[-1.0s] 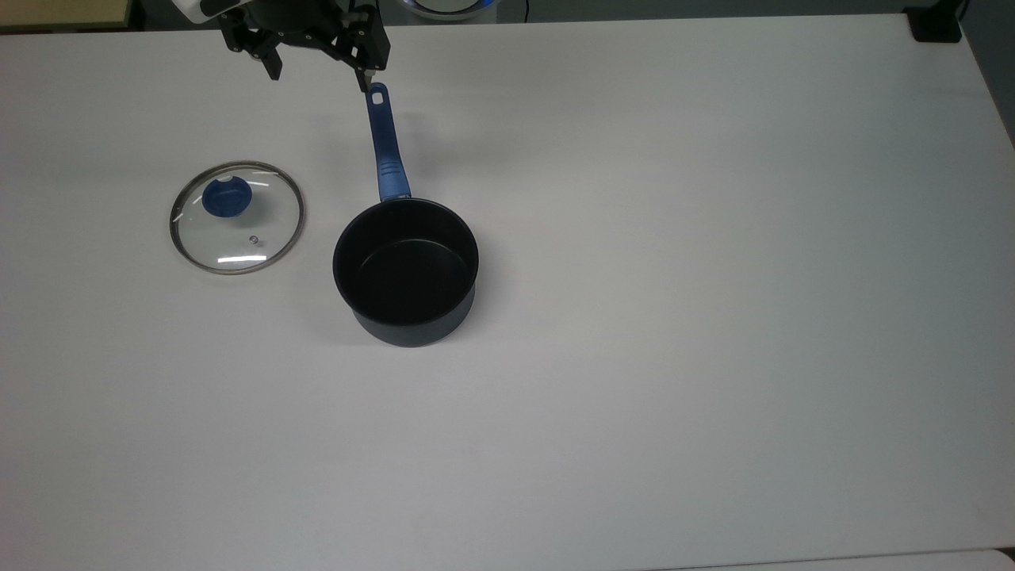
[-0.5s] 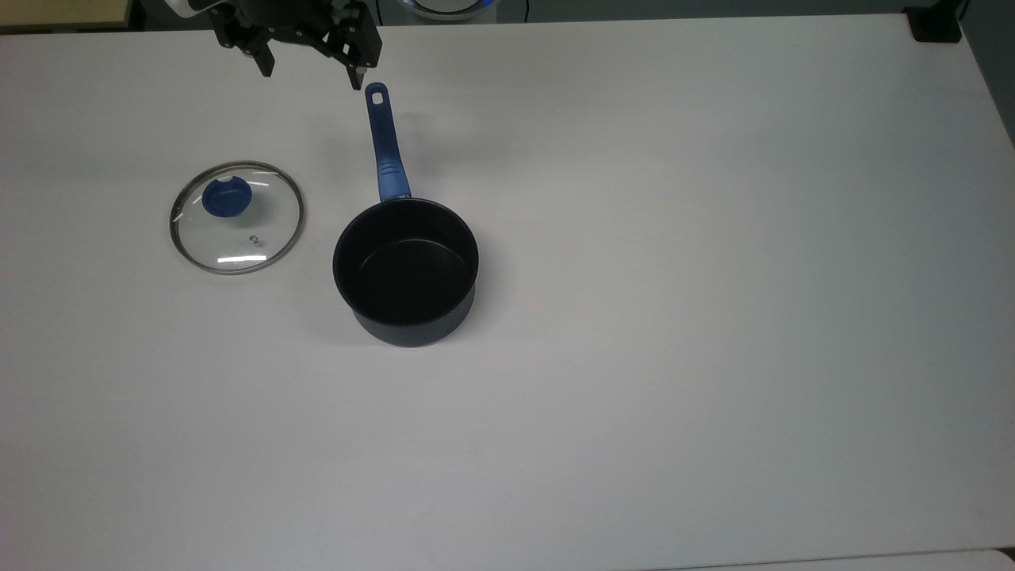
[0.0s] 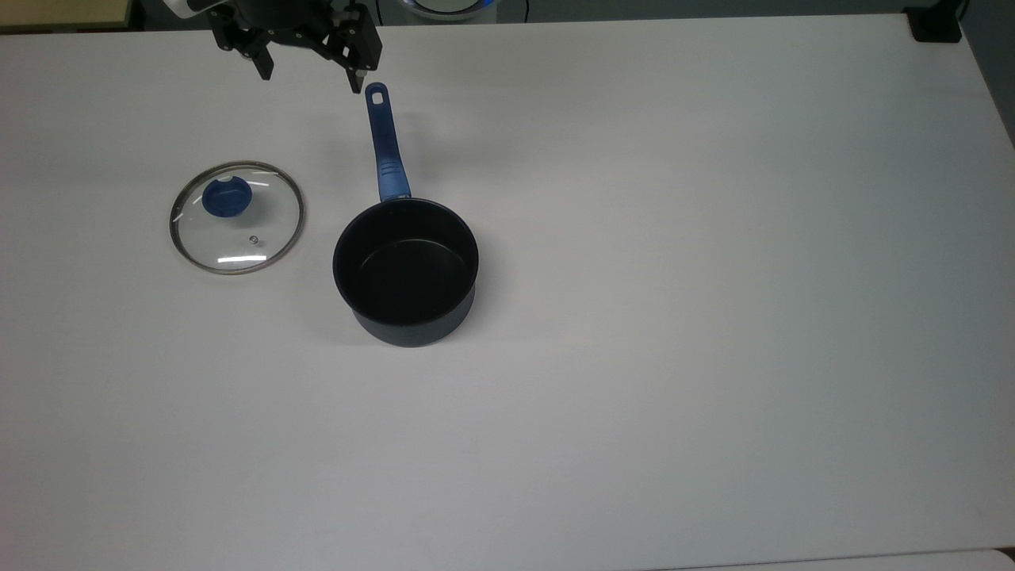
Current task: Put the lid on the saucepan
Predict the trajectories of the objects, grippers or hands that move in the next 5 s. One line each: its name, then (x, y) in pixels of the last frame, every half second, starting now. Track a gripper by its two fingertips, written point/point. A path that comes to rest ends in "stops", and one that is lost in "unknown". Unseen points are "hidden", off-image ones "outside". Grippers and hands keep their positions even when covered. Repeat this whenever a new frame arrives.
glass lid with blue knob: (236, 216) (236, 216) (236, 216) (236, 216) (236, 216) (236, 216) (239, 213) (238, 206) (214, 204) (269, 214) (325, 217)
gripper: (271, 72)/(353, 84) (278, 117)/(357, 132) (184, 128)/(257, 143) (177, 171)/(244, 178) (185, 194)/(249, 197) (196, 199)/(259, 201) (202, 200)/(260, 201) (212, 193)/(259, 191) (174, 182)/(226, 185) (239, 194)/(292, 200) (291, 192)/(343, 200)

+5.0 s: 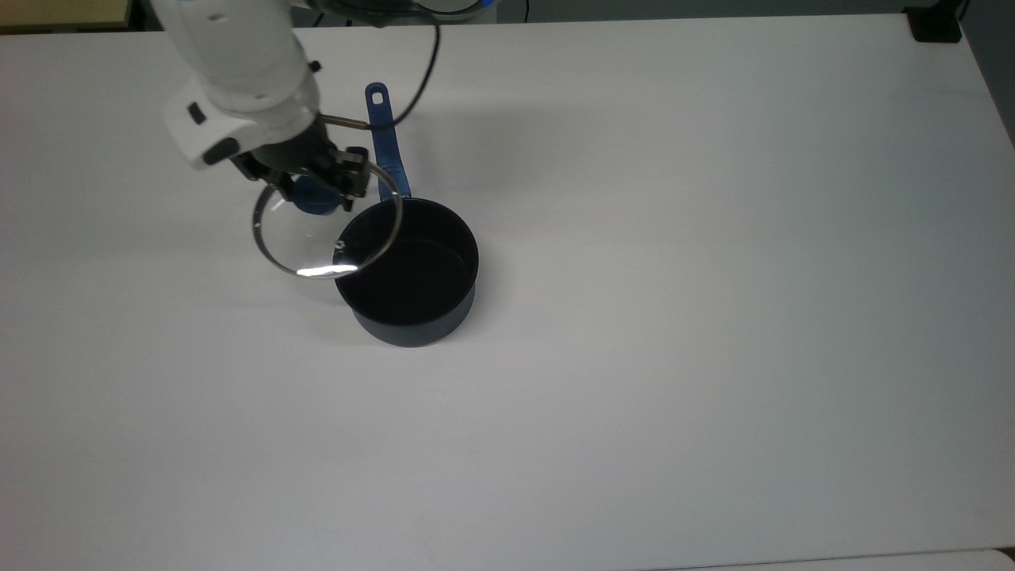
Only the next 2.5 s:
glass lid with blue knob: (327, 217) (369, 240) (393, 248) (402, 253) (405, 259) (407, 263)
gripper: (294, 193)/(346, 200) (338, 214)/(391, 221) (365, 222)/(418, 227) (373, 229)/(426, 234) (374, 237)/(427, 243) (377, 241)/(435, 247)

